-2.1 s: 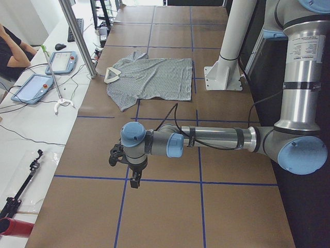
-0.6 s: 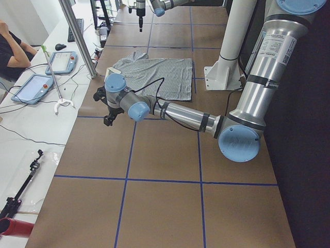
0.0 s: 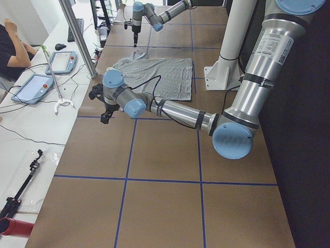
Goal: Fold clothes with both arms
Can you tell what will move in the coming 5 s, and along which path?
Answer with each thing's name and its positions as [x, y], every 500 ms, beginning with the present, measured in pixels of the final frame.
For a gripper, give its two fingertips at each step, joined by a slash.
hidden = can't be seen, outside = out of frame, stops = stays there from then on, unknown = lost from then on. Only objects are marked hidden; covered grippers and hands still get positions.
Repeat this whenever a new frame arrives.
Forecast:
robot's left gripper: [107, 122]/[117, 111] [107, 121]/[116, 109] [107, 120]/[117, 108] [107, 119]/[117, 107] [107, 119]/[117, 107] [107, 118]/[116, 107] [107, 120]/[117, 108] [107, 121]/[117, 109] [107, 120]/[117, 108] [106, 117]/[115, 105] [118, 108]/[121, 97]
robot's right gripper: [136, 47]/[136, 42] [137, 52]/[137, 46] [139, 54]/[139, 49] [139, 54]/[139, 50] [138, 53]/[138, 52] [137, 53]/[137, 53] [139, 54]/[139, 54] [132, 62]/[132, 62] [129, 63]/[129, 63] [129, 64]/[130, 61] [133, 56]/[135, 50]

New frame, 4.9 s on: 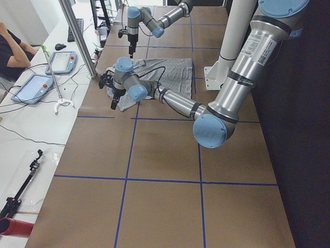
robot's left gripper: [113, 109]/[118, 98] [125, 111]/[126, 100] [125, 111]/[125, 101] [121, 113]/[122, 103] [121, 113]/[121, 104] [121, 112]/[121, 104] [122, 112]/[122, 105] [122, 111]/[122, 106] [123, 102]/[123, 101] [125, 84]/[125, 84] [123, 78]/[123, 77]
robot's right gripper: [132, 59]/[134, 53] [133, 51]/[136, 46] stops

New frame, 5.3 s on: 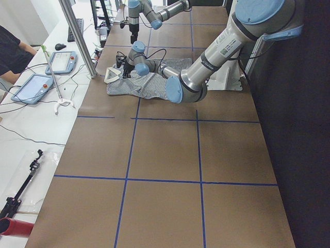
robot's left gripper: [124, 78]/[124, 76] [128, 79]/[128, 70] [140, 86]/[141, 76] [149, 83]/[152, 73] [150, 80]/[153, 69] [150, 80]/[154, 69] [150, 81]/[153, 70] [150, 81]/[153, 70] [150, 82]/[153, 71] [165, 88]/[164, 78] [186, 98]/[181, 89]
robot's right gripper: [134, 49]/[136, 44] [136, 48]/[138, 43] [155, 47]/[157, 42] [177, 56]/[179, 51] [187, 61]/[189, 56] [189, 62]/[190, 57] [189, 62]/[190, 59] [190, 61]/[190, 60] [189, 60]/[189, 60] [187, 57]/[187, 57] [187, 56]/[187, 56]

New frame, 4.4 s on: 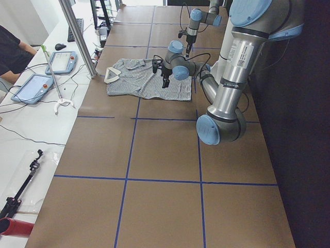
striped polo shirt: [151, 79] [151, 79] [151, 78] [151, 78] [151, 78] [152, 77] [153, 75] [161, 76] [170, 76] [164, 78] [158, 79]
robot's left gripper: [162, 87]/[161, 77] [185, 97]/[180, 88] [190, 102]/[185, 94] [190, 103]/[186, 96] [189, 101]/[187, 99] [189, 96]/[189, 96] [192, 87]/[192, 87] [206, 82]/[206, 82] [213, 77]/[213, 76] [194, 77]/[194, 77] [172, 80]/[172, 80]
robot's right gripper: [187, 58]/[187, 58] [187, 56]/[187, 56] [186, 56]/[186, 56] [186, 56]/[186, 56] [186, 55]/[186, 55] [186, 55]/[186, 55] [190, 52]/[190, 52] [199, 44]/[199, 44] [200, 42]/[200, 42] [182, 43]/[182, 43] [165, 44]/[165, 44]

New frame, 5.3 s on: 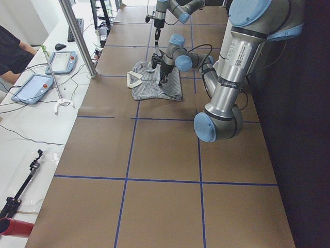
robot's left gripper: [161, 85]/[161, 85] [148, 94]/[148, 93] [143, 97]/[143, 97] [138, 96]/[138, 96] [138, 96]/[138, 96] [138, 95]/[138, 95] [138, 97]/[137, 94] [138, 97]/[137, 88] [140, 92]/[139, 82] [140, 89]/[140, 79] [140, 88]/[140, 78]
robot's right gripper: [157, 45]/[157, 45] [144, 51]/[144, 51] [140, 53]/[140, 53] [137, 55]/[137, 55] [137, 55]/[137, 55] [137, 55]/[137, 55] [137, 57]/[139, 55] [137, 56]/[141, 52] [150, 54]/[154, 50] [162, 60]/[166, 55] [165, 62]/[168, 57]

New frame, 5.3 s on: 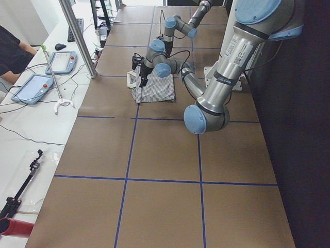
striped polo shirt: [153, 81] [153, 81] [153, 81] [163, 75] [173, 68] [176, 66] stops
robot's left gripper: [140, 87]/[140, 77] [140, 87]/[140, 77] [140, 87]/[140, 77] [140, 86]/[140, 75] [141, 85]/[141, 74] [142, 83]/[142, 73] [162, 82]/[160, 72] [190, 85]/[184, 77] [197, 87]/[191, 79] [194, 88]/[188, 80] [193, 87]/[188, 81]
robot's right gripper: [165, 63]/[169, 58] [167, 62]/[168, 61] [168, 60]/[168, 60] [178, 56]/[178, 56] [192, 50]/[192, 50] [198, 49]/[198, 47] [191, 49]/[192, 44] [179, 43]/[182, 40] [176, 41]/[179, 39] stops

